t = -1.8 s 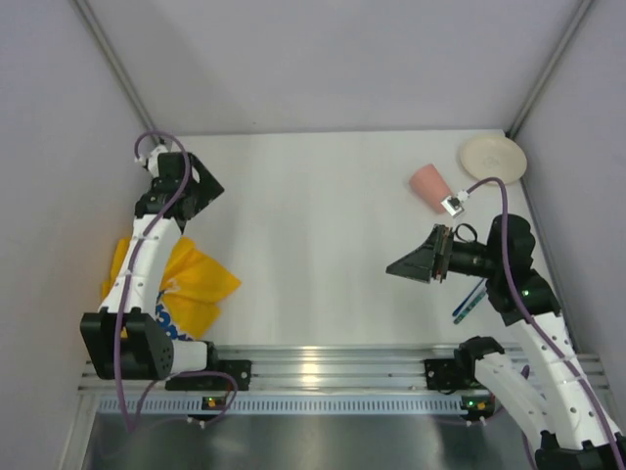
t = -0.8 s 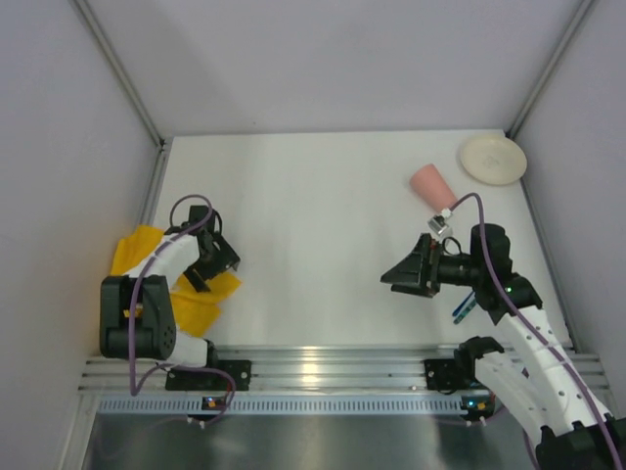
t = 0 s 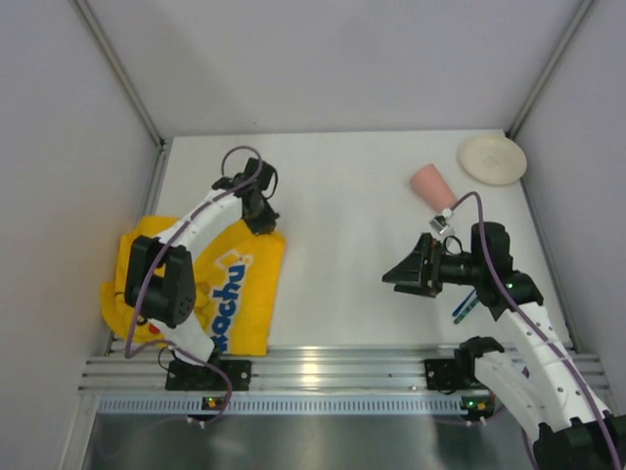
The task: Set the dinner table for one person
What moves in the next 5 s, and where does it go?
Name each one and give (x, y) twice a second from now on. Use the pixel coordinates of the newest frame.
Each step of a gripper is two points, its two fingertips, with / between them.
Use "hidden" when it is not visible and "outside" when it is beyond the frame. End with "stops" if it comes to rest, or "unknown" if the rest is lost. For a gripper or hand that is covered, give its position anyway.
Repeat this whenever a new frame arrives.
yellow Pikachu placemat: (196, 285) (257, 261) (282, 251) (288, 250) (306, 248) (312, 249) stops
pink cup: (432, 188) (432, 188) (432, 188) (432, 188) (432, 188) (432, 188) (432, 188) (432, 190) (433, 199) (427, 201) (385, 188)
robot's left gripper: (271, 230)/(271, 230) (345, 205)/(364, 194) (261, 189)/(279, 177) (229, 215)/(247, 204) (237, 218)/(253, 207) (246, 200)/(263, 191) (265, 225)/(281, 217) (263, 233)/(280, 226) (266, 236)/(282, 229) (272, 228)/(286, 223) (270, 227)/(285, 222)
robot's right gripper: (383, 276)/(394, 286) (383, 270)/(397, 281) (336, 277)/(359, 286) (339, 276)/(360, 284) (371, 265)/(397, 272) (400, 172)/(434, 177) (405, 151)/(437, 161) (416, 165)/(447, 173) (421, 185)/(448, 188) (445, 184)/(447, 184) (403, 177)/(404, 177)

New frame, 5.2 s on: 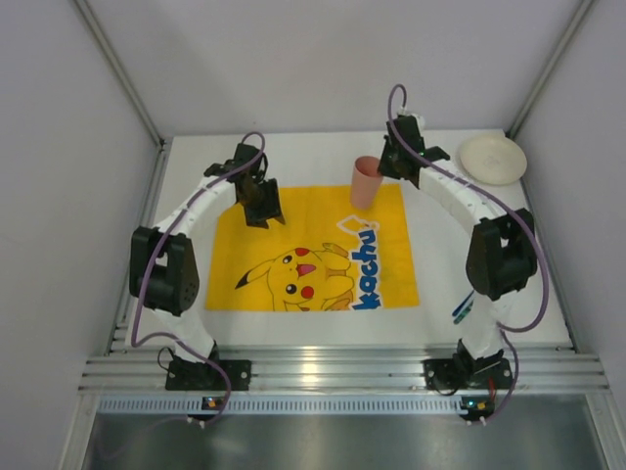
pink cup: (366, 182) (356, 193) stops
cream plate: (493, 160) (493, 160) (493, 160) (493, 160) (494, 160) (493, 160) (492, 160) (480, 146) (478, 136) (348, 90) (315, 217)
robot's left gripper: (268, 226)/(283, 222) (262, 224)/(278, 219) (260, 226)/(276, 221) (255, 226)/(271, 222) (256, 224)/(272, 218) (263, 214)/(278, 208) (269, 207)/(283, 200) (273, 218)/(286, 210) (263, 229)/(278, 220) (202, 264)/(219, 249) (179, 294)/(205, 267)
robot's right gripper: (383, 169)/(384, 170) (365, 178)/(373, 178) (354, 165)/(385, 163) (434, 76)/(472, 87) (492, 139)/(511, 163) (493, 166)/(503, 193) (492, 166)/(499, 188) (492, 173)/(492, 174) (491, 164)/(491, 164) (398, 104)/(398, 104) (349, 228)/(350, 228)

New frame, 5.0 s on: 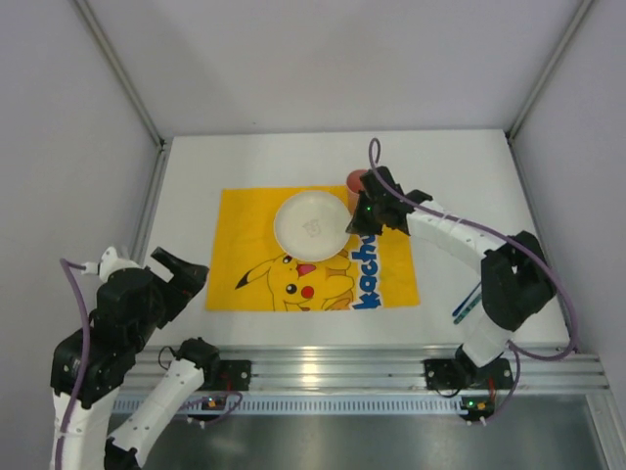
cream plate: (313, 225) (308, 239) (305, 249) stops
spoon with teal handle: (482, 295) (482, 295) (482, 295) (482, 295) (482, 295) (471, 269) (450, 249) (434, 238) (421, 229) (425, 228) (416, 224)
blue fork: (477, 287) (477, 287) (477, 287) (477, 287) (477, 287) (468, 269) (446, 250) (429, 238) (415, 228) stops
robot's left gripper: (179, 294)/(204, 267) (178, 296)/(203, 269) (179, 299)/(205, 273) (222, 295)/(250, 275) (229, 279)/(259, 263) (218, 285)/(247, 267) (211, 295)/(239, 274) (211, 296)/(239, 274) (210, 295)/(238, 273) (212, 293)/(242, 272) (213, 291)/(244, 273)
robot's right gripper: (348, 230)/(349, 230) (329, 247)/(345, 250) (330, 223)/(359, 224) (461, 259)/(494, 278) (479, 283)/(504, 307) (473, 264)/(474, 264) (415, 211)/(443, 220) (419, 215)/(443, 222) (417, 222)/(432, 226) (425, 221)/(426, 221) (442, 200)/(443, 200)

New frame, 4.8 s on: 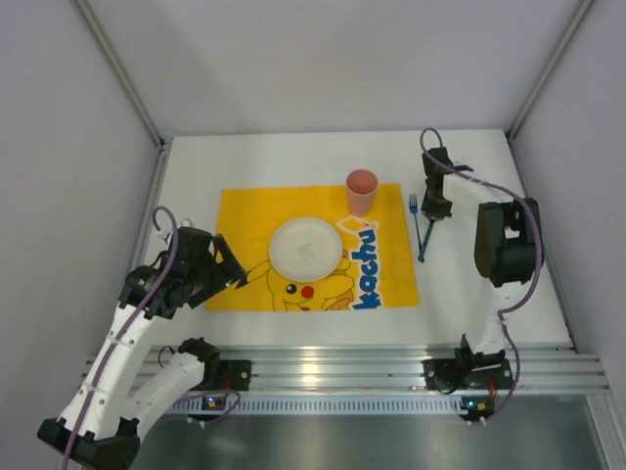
spoon with teal handle: (429, 228) (396, 218) (385, 249) (379, 262) stops
blue fork: (417, 227) (417, 227) (417, 227) (417, 227) (417, 227) (417, 227) (417, 227) (416, 225) (422, 219) (416, 208) (401, 214)
robot's left gripper: (212, 292)/(243, 272) (214, 291)/(244, 272) (211, 294)/(240, 275) (205, 298)/(233, 276) (205, 299)/(232, 276) (217, 290)/(246, 269) (222, 277)/(252, 258) (227, 273)/(258, 256) (232, 263)/(264, 249) (315, 242)/(346, 241) (387, 251)/(415, 258)
robot's right gripper: (434, 219)/(434, 219) (400, 205)/(401, 205) (382, 256)/(383, 255) (377, 248)/(382, 248) (383, 229)/(396, 229) (416, 221)/(423, 222) (411, 212)/(418, 213) (414, 218)/(419, 219) (419, 220)/(420, 220) (423, 185)/(423, 185) (393, 208)/(393, 208)

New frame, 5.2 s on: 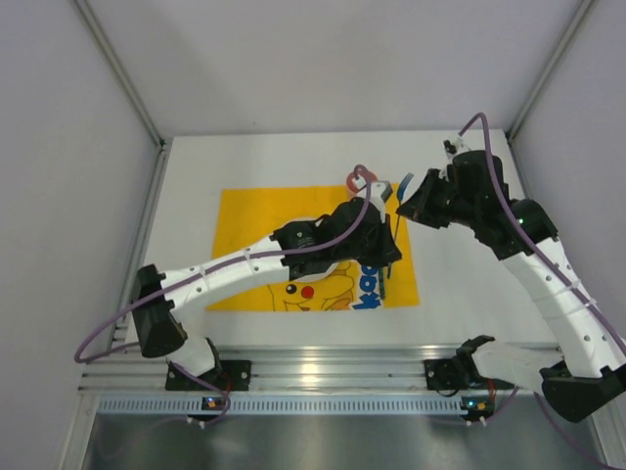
blue fork: (397, 224) (336, 230) (254, 230) (244, 245) (247, 249) stops
robot's left gripper: (399, 255)/(399, 255) (328, 251)/(328, 251) (265, 250)/(265, 250) (257, 255)/(257, 255) (257, 258)/(257, 258) (241, 281)/(254, 261) (210, 255)/(233, 236) (185, 240)/(215, 229) (200, 252)/(226, 244) (208, 232)/(238, 229) (207, 232)/(237, 229)
robot's right gripper: (399, 210)/(399, 210) (389, 190)/(425, 201) (391, 213)/(426, 222) (397, 227)/(432, 235) (393, 231)/(428, 239) (391, 233)/(426, 241) (391, 212)/(427, 215) (404, 222)/(437, 220) (409, 252)/(442, 247) (407, 251)/(442, 253) (399, 236)/(436, 233)

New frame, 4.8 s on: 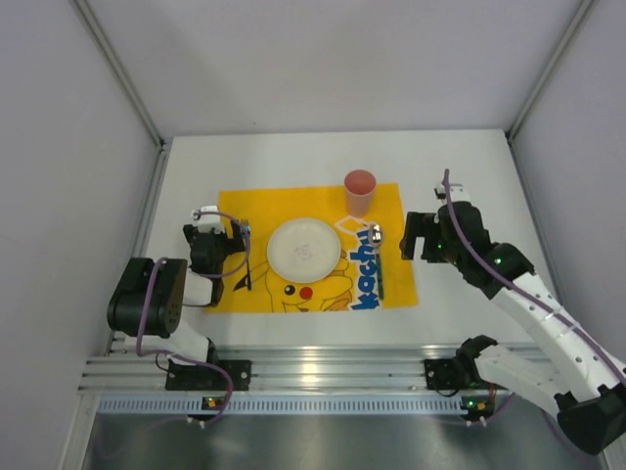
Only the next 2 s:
robot's right gripper: (402, 244)/(439, 244) (427, 235)/(464, 233) (437, 224)/(470, 224) (440, 218)/(474, 219) (438, 218)/(472, 219)

